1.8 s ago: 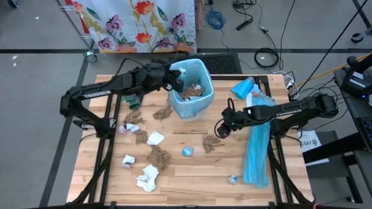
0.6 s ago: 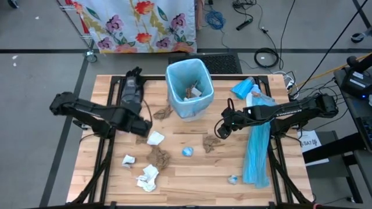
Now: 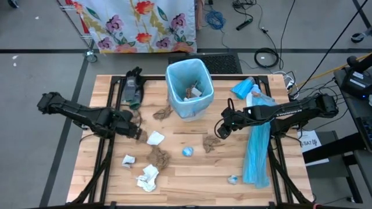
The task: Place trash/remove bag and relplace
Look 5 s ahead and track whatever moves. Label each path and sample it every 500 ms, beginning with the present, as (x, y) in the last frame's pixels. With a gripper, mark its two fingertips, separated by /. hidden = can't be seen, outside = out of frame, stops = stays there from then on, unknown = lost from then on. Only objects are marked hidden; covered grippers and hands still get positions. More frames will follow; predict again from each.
blue paper ball: (187, 152) (187, 152) (187, 152) (187, 152) (187, 152) (187, 152) (188, 152) hidden hidden (159, 98) (168, 94)
robot's left gripper: (131, 130)/(134, 131) (130, 132)/(133, 133) (146, 129)/(149, 131) (159, 130)/(162, 131) (169, 136)/(174, 139) (183, 141)/(187, 146) (186, 147)/(188, 152) (185, 154)/(185, 154) (165, 141)/(165, 141) (156, 114)/(156, 114) (167, 82)/(167, 82)

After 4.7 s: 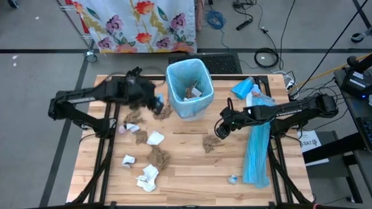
blue paper ball: (159, 98) (174, 91) (188, 84) (189, 89) (185, 95) stops
crumpled brown paper: (210, 143) (210, 143) (210, 143) (210, 143) (210, 143) (210, 143) (210, 143) (210, 143) (204, 143) (202, 143) (200, 137)
robot's left gripper: (158, 99)/(158, 99) (172, 73)/(172, 73) (190, 76)/(190, 77) (187, 76)/(190, 80) (160, 85)/(164, 88) (149, 100)/(152, 104) (148, 115)/(151, 118) (150, 118)/(153, 122) (151, 119)/(154, 122) (151, 119)/(154, 122) (157, 117)/(159, 120)
robot's right gripper: (217, 129)/(220, 126) (217, 127)/(220, 125) (217, 127)/(220, 125) (217, 127)/(220, 125) (217, 127)/(220, 125) (213, 130)/(215, 128) (209, 142)/(211, 139) (209, 144)/(212, 139) (202, 146)/(207, 139) (198, 149)/(198, 148) (202, 141)/(202, 141)

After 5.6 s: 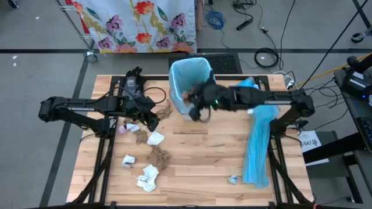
crumpled brown paper: (188, 97) (191, 77) (194, 93) stops
pale blue paper wad: (233, 179) (233, 179) (233, 179) (233, 179) hidden hidden hidden (224, 178) (219, 181) (219, 177) (219, 168)
robot's right gripper: (187, 96)/(187, 96) (191, 77)/(194, 75) (201, 83)/(206, 78) (227, 124)/(233, 119) (231, 165)/(237, 160) (234, 183)/(239, 179) (233, 176)/(233, 175) (232, 175)/(232, 175) (224, 180)/(226, 176) (217, 181)/(220, 175) (218, 169)/(218, 169)

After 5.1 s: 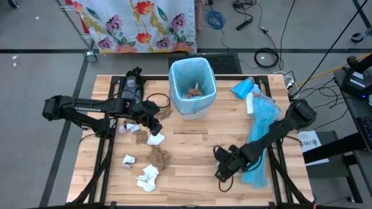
pale blue paper wad: (219, 166) (214, 135) (205, 103) (198, 79) (198, 90) (201, 92) stops
robot's left gripper: (159, 123)/(161, 126) (164, 120)/(166, 123) (166, 116)/(169, 118) (165, 113)/(168, 114) (163, 115)/(167, 116) (148, 120)/(152, 120) (145, 120)/(149, 120) (150, 119)/(155, 119) (155, 115)/(159, 116) (160, 112)/(164, 114) (160, 117)/(160, 118)
robot's right gripper: (219, 165)/(219, 165) (214, 133)/(214, 133) (202, 93)/(202, 92) (194, 80)/(196, 77) (200, 73)/(204, 67) (212, 74)/(216, 68) (214, 78)/(218, 71) (216, 81)/(220, 74) (226, 79)/(231, 74) (233, 88)/(239, 83) (232, 91)/(238, 87)

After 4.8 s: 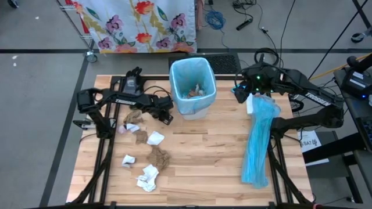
twisted brown paper: hidden (158, 109) (172, 89) (185, 69) (192, 79) (192, 91) stops
pink paper ball: (122, 129) (122, 129) (122, 129) (122, 129) (122, 129) (122, 129) (122, 129) (122, 129) (122, 129) (122, 129) (137, 129)
small brown paper: (141, 137) (141, 137) (141, 137) (141, 137) (141, 137) (141, 137) (141, 137) (141, 137) (141, 137) (141, 137) (148, 137)
robot's left gripper: (159, 115)/(163, 117) (152, 116)/(152, 116) (153, 89)/(153, 89) (177, 68)/(177, 68) (184, 67)/(187, 70) (157, 81)/(161, 83) (146, 98)/(151, 99) (138, 116)/(142, 118) (124, 130)/(127, 132) (122, 127)/(122, 127) (134, 132)/(134, 132)
robot's right gripper: (234, 89)/(239, 85) (232, 92)/(237, 88) (229, 93)/(233, 87) (226, 94)/(229, 88) (224, 95)/(228, 88) (225, 95)/(228, 88) (225, 95)/(228, 88) (225, 95)/(228, 88) (223, 93)/(227, 87) stops

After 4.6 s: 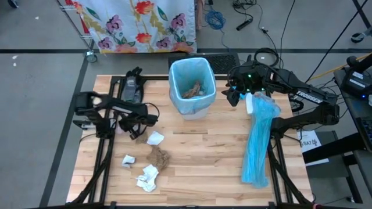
pink paper ball: (122, 129) (140, 129) (159, 128) (163, 127) (164, 127) (165, 128) (166, 129) (167, 129) (168, 129) (168, 129) hidden
small brown paper: (141, 137) (150, 138) (160, 138) (162, 138) (162, 138) (162, 139) (162, 139) stops
folded white paper: (155, 138) (164, 139) (172, 140) stops
large brown paper wad: (158, 157) (162, 159) (166, 160) stops
crumpled brown paper: hidden hidden (133, 118) (133, 118) (147, 123) (153, 124) (155, 125) (158, 126) (158, 127) stops
robot's left gripper: (120, 128)/(120, 128) (146, 130)/(146, 130) (162, 114)/(162, 114) (139, 117)/(139, 117) (149, 123)/(149, 123) (158, 121)/(158, 121) (154, 119)/(155, 119) (152, 116)/(156, 121) (162, 124)/(164, 131) (168, 127)/(171, 133) (170, 130)/(170, 130)

